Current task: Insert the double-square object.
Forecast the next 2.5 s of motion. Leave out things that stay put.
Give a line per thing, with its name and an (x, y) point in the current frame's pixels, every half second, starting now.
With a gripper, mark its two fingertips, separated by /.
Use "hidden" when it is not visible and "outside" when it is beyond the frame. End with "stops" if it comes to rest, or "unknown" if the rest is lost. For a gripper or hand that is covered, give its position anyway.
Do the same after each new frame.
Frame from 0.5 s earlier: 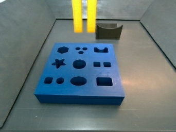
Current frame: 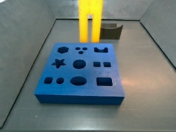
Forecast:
yellow double-square peg: (90, 13) (98, 22) (106, 30) (110, 39) (108, 47) (109, 53)
robot gripper: outside outside outside (99, 31)/(125, 32) (98, 40)/(122, 42) (99, 46)/(122, 48)

